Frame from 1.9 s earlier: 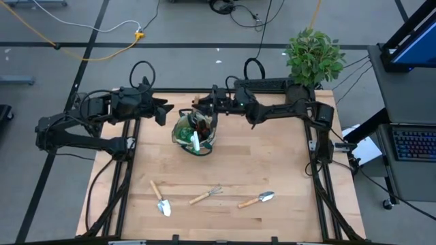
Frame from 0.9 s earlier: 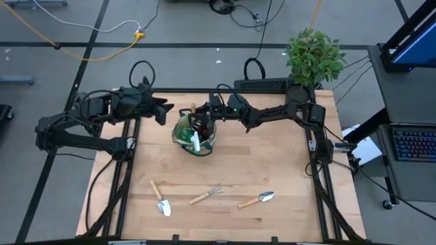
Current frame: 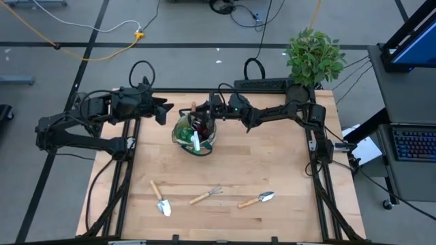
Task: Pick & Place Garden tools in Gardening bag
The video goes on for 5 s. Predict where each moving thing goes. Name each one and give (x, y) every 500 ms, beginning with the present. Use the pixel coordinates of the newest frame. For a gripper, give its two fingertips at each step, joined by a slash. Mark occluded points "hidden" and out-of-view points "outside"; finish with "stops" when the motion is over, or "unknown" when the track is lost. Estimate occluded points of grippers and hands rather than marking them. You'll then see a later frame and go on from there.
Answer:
wooden-handled garden tool: (193, 116) (193, 120) (193, 123) (191, 124) (189, 124) stops
robot's left gripper: (167, 100)/(174, 104) (167, 100)/(173, 104) (167, 100)/(173, 104) (167, 100)/(173, 104) (169, 103)/(174, 109) (167, 127)/(171, 133) (160, 148)/(163, 157) (149, 167)/(157, 173) (147, 180)/(157, 181) (151, 193)/(160, 191) (147, 190)/(156, 188)
robot's right gripper: (190, 112)/(190, 110) (190, 117)/(190, 115) (191, 121)/(191, 118) (190, 127)/(191, 120) (194, 127)/(195, 116) (202, 120)/(202, 108) (216, 120)/(216, 109) (220, 121)/(220, 109) (225, 122)/(225, 111) (242, 123)/(242, 112) (252, 127)/(252, 116)

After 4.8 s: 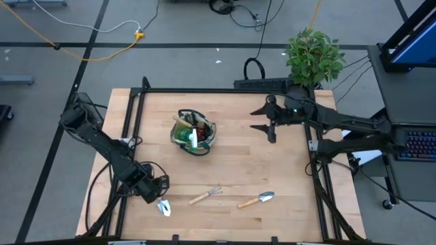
wide trowel with wooden handle: (160, 199) (160, 199) (158, 200) (157, 200) (167, 187) (182, 165) (185, 133) (192, 117) (197, 115) (198, 117) (199, 118)
robot's left gripper: (148, 192)/(158, 190) (148, 186)/(157, 184) (152, 187)/(159, 185) (154, 183)/(157, 183) (168, 172)/(170, 171) (179, 153)/(181, 153) (188, 121)/(189, 122) (190, 102)/(192, 104) (198, 102)/(200, 103) stops
robot's right gripper: (250, 126)/(250, 115) (254, 133)/(254, 122) (254, 134)/(255, 123) (253, 128)/(255, 118) (253, 128)/(254, 117) (253, 127)/(254, 117) (253, 127)/(254, 116) (260, 120)/(263, 109) (268, 120)/(271, 109) stops

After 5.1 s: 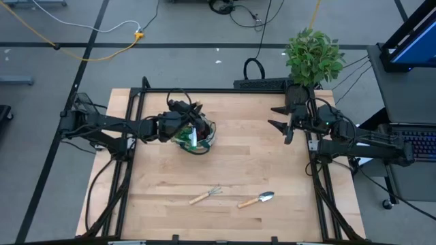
robot's left gripper: (199, 104)/(202, 105) (196, 103)/(204, 108) (196, 101)/(205, 107) (188, 94)/(197, 100) (193, 95)/(193, 95) (195, 102)/(195, 102) (198, 107)/(198, 107) (199, 113)/(199, 113) (192, 98)/(192, 98) (191, 124)/(191, 125) (200, 157)/(200, 157)

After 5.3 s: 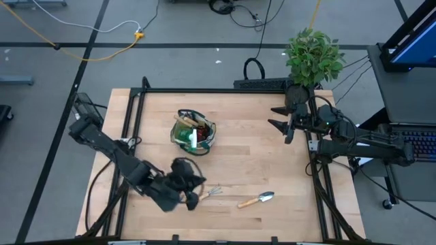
hand rake with wooden handle: (206, 195) (206, 195) (206, 195) (206, 195) (206, 195) (206, 195) (206, 195) (207, 193) (210, 187) (213, 181) (219, 164)
robot's left gripper: (206, 179)/(206, 179) (198, 208)/(198, 208) (195, 207)/(198, 211) (189, 199)/(196, 210) (188, 197)/(194, 207) (189, 196)/(194, 206) (190, 193)/(195, 203) (190, 192)/(193, 198) (194, 194)/(195, 196) (201, 195)/(203, 198) (208, 183)/(210, 184)
robot's right gripper: (268, 119)/(271, 110) (268, 119)/(271, 110) (268, 119)/(271, 110) (268, 119)/(271, 109) (268, 119)/(271, 109) (268, 119)/(271, 109) (268, 119)/(271, 109) (268, 119)/(271, 109) (268, 119)/(271, 109) (272, 134)/(267, 123) (252, 151)/(249, 137)

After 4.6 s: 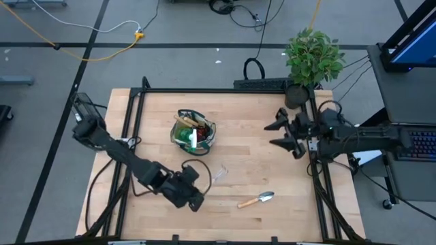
hand rake with wooden handle: (213, 180) (221, 160) (228, 140) (230, 130) (231, 120) (232, 115) (232, 116) (232, 116) (233, 119) (226, 124) (216, 124)
robot's left gripper: (201, 193)/(203, 195) (210, 180)/(212, 181) (218, 154)/(220, 155) (224, 136)/(226, 136) (224, 129)/(226, 129) (223, 130)/(225, 130) (224, 131)/(226, 131) (224, 131)/(226, 131) (219, 124)/(225, 130) (192, 110)/(199, 117) (180, 111)/(186, 120)
robot's right gripper: (270, 139)/(265, 128) (247, 149)/(245, 135) (239, 140)/(239, 127) (238, 133)/(239, 123) (229, 126)/(229, 120) (226, 124)/(225, 120) (225, 121)/(224, 118) (225, 119)/(225, 118) (227, 120)/(227, 118) (223, 123)/(223, 120) (211, 120)/(212, 117)

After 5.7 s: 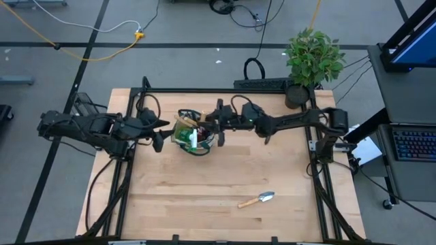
robot's right gripper: (197, 122)/(198, 119) (194, 113)/(195, 110) (195, 120)/(196, 117) (196, 124)/(197, 122) (198, 125)/(198, 123) (197, 130)/(198, 125) (195, 125)/(197, 118) (210, 140)/(210, 140) (244, 176)/(243, 174) (252, 195)/(246, 186) (252, 206)/(246, 197)

